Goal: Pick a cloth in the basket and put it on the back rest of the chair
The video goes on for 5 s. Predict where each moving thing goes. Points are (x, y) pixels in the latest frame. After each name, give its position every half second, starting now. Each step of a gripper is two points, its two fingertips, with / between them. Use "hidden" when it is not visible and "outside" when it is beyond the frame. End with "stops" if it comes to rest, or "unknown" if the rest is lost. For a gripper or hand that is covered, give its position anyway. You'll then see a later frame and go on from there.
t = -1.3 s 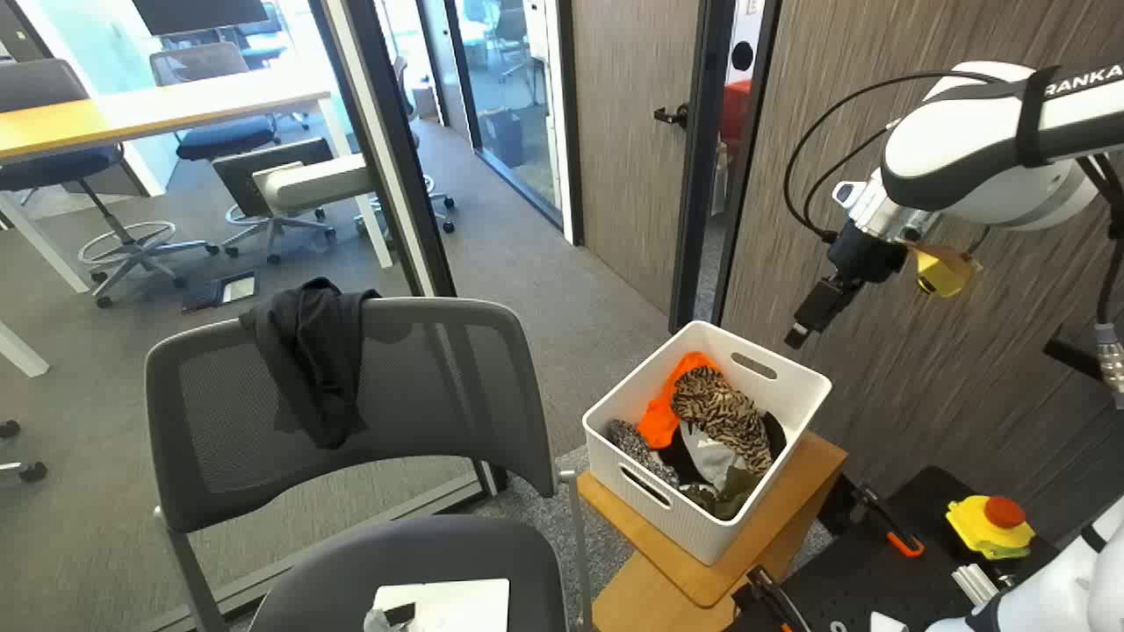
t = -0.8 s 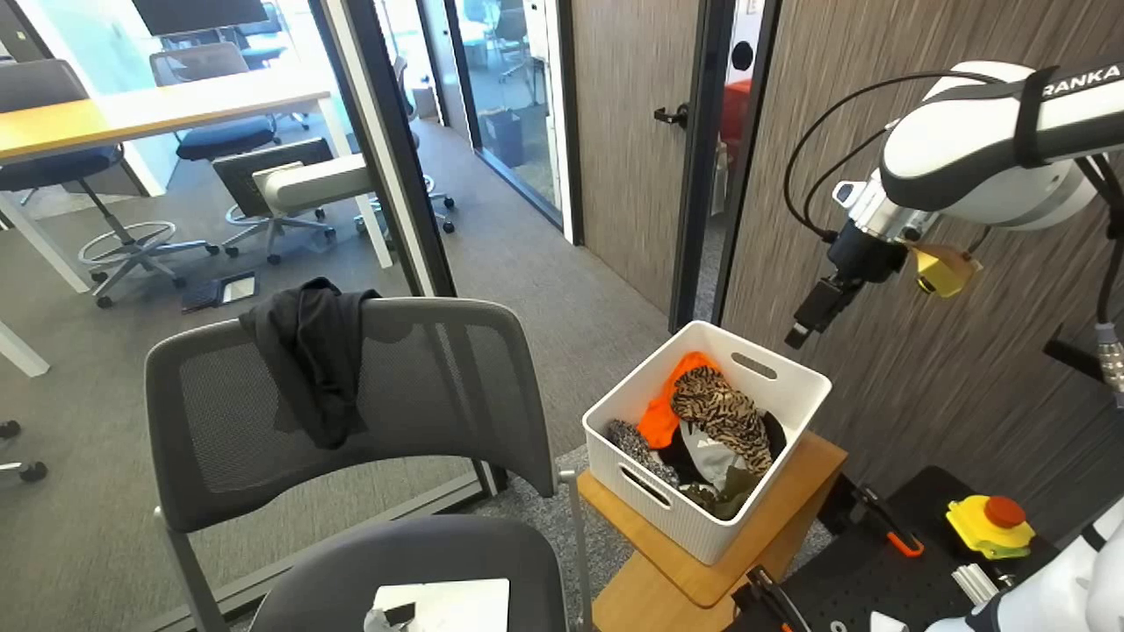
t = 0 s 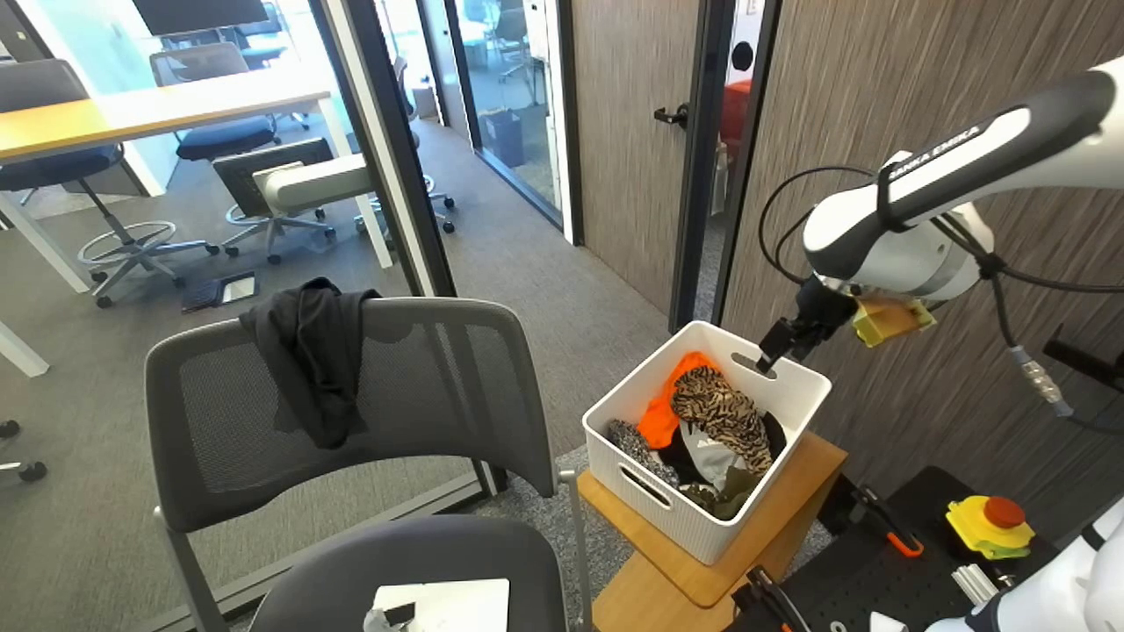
tiger-striped cloth: (720, 414) (720, 414) (720, 414) (720, 414) (720, 414) (720, 414) (719, 412) (712, 393) (691, 342) (644, 279) (574, 245)
gripper: (795, 359)/(764, 371) (773, 393)/(744, 404) (768, 418)/(742, 431) (764, 424)/(740, 439) (756, 433)/(732, 446) (749, 438)/(738, 444) (743, 438)/(740, 440) (729, 402)/(725, 403) (707, 330)/(703, 331) (660, 254)/(656, 256) (583, 199)/(578, 202)

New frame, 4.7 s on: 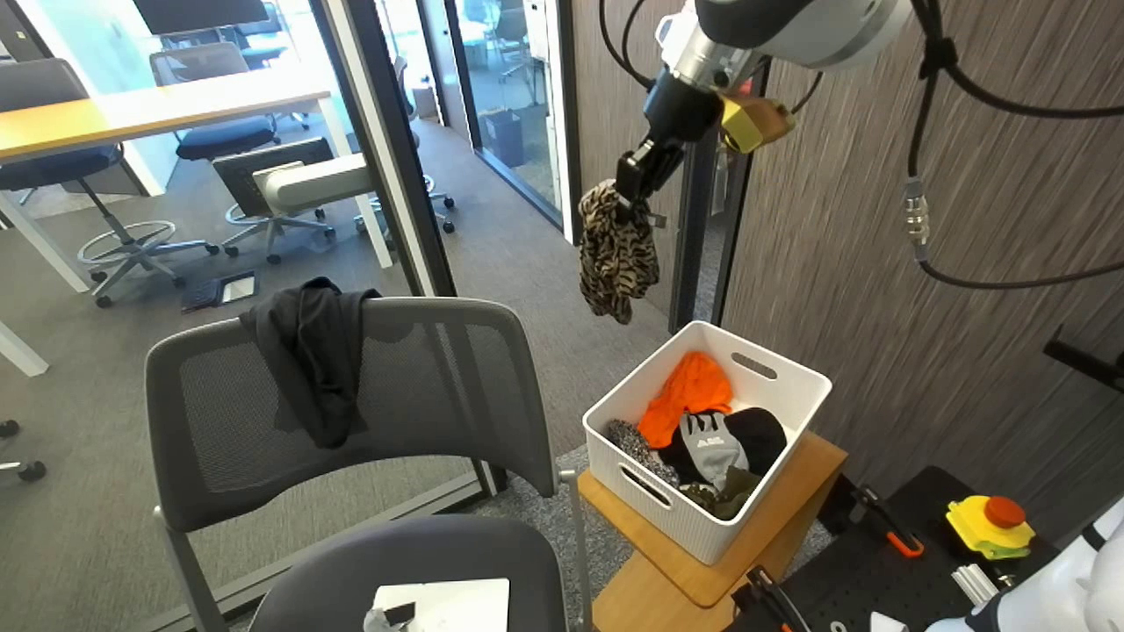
tiger-striped cloth: (616, 249) (539, 243) (490, 259) (492, 274) (476, 283) (458, 297) (455, 304) (458, 344) stops
gripper: (627, 220)/(622, 223) (544, 204)/(539, 208) (495, 237)/(490, 240) (495, 251)/(490, 255) (465, 260)/(460, 263) (442, 280)/(436, 283) (440, 283)/(435, 285) (454, 271)/(430, 282) (482, 237)/(446, 253) (574, 175)/(540, 195) (686, 213)/(652, 229)

